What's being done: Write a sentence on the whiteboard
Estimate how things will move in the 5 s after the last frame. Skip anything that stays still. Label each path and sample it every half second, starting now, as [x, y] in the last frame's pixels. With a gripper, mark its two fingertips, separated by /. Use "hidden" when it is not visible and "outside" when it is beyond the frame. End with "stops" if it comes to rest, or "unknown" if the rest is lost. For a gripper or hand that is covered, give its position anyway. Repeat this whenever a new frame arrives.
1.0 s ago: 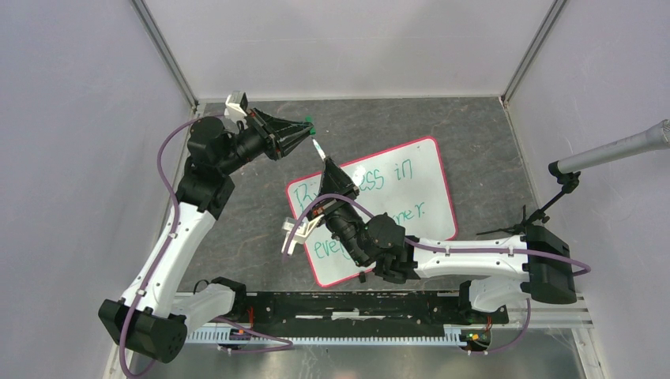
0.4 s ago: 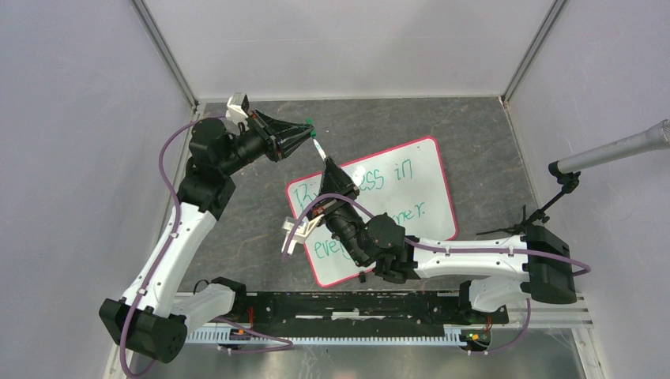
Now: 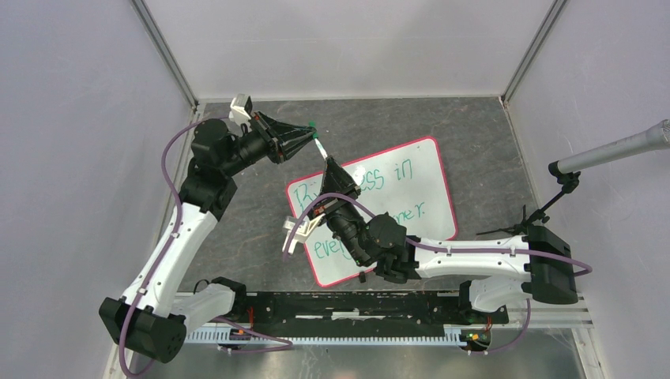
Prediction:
white marker pen: [326, 156] [327, 155] [327, 154] [345, 151] [380, 140] [385, 156] [371, 174] [366, 185] [362, 192] [363, 193] [336, 144]
green marker cap: [313, 130] [316, 133] [317, 134] [335, 130] [369, 115] [369, 132] [346, 157] [340, 170] [337, 179] [339, 181] [308, 140]
robot's left gripper: [315, 131]/[315, 130] [320, 135]/[320, 134] [322, 138]/[322, 137] [312, 136]/[315, 119] [280, 98]/[294, 90] [306, 94]/[307, 106] [319, 137]/[312, 155] [337, 167]/[333, 176] [338, 181]/[338, 181] [342, 185]/[342, 186] [318, 146]/[318, 147]
robot's right gripper: [325, 159]/[326, 158] [328, 155]/[328, 154] [327, 151]/[327, 150] [346, 150]/[346, 150] [383, 123]/[384, 122] [380, 154]/[382, 152] [363, 175]/[364, 173] [357, 187]/[358, 185] [354, 188]/[355, 186] [354, 189]/[355, 187] [346, 195]/[361, 165]

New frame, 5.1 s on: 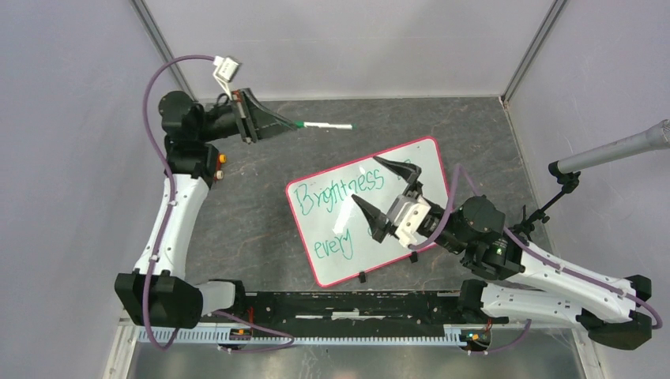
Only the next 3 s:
white marker pen: [326, 126] [266, 139] [271, 197] [248, 222] [250, 233] stops
green marker cap: [296, 125] [247, 142] [253, 196] [250, 211] [250, 215] stops
robot's left gripper: [296, 124]/[296, 125] [237, 136]/[237, 136] [253, 198]/[253, 198] [253, 212]/[255, 210] [245, 218]/[252, 212] [216, 166]/[240, 160] [217, 147]/[250, 162]
robot's right gripper: [352, 191]/[371, 157] [368, 173]/[392, 141] [370, 167]/[391, 134] [372, 174]/[391, 141] [372, 176]/[390, 143] [379, 167]/[400, 133] [443, 156]/[481, 129]

